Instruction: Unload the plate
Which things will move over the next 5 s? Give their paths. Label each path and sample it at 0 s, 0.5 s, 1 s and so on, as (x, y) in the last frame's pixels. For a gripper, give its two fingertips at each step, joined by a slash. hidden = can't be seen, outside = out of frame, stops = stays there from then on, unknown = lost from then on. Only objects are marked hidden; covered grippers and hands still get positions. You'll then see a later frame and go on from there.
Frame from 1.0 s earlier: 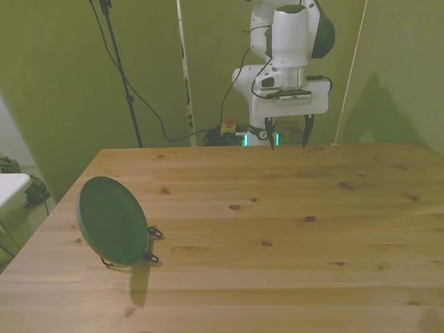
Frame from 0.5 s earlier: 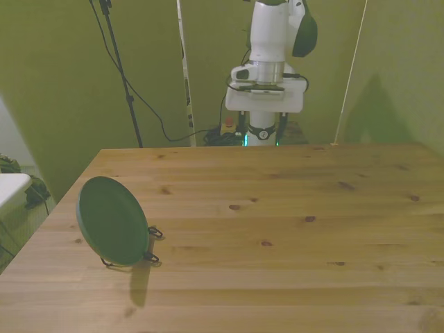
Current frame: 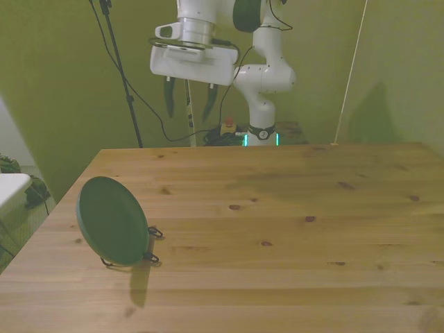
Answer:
green plate: (112, 221) (112, 221) (112, 221) (112, 221) (112, 221) (112, 221) (112, 221) (108, 223) (110, 218) (129, 205) (221, 217)
gripper: (179, 116)/(209, 121) (120, 120)/(151, 128) (89, 132)/(120, 144) (73, 160)/(107, 173) (74, 176)/(107, 190) (70, 178)/(103, 192) (73, 180)/(99, 191) (82, 185)/(89, 188) (83, 185)/(83, 185) (90, 158)/(90, 158) (187, 187)/(187, 187)

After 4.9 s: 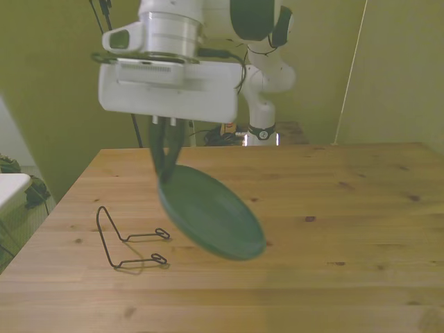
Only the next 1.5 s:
green plate: (212, 212) (260, 237) (251, 244) (242, 250)
gripper: (167, 178)/(167, 178) (215, 217)/(215, 217) (202, 238)/(202, 238) (200, 239)/(202, 239)

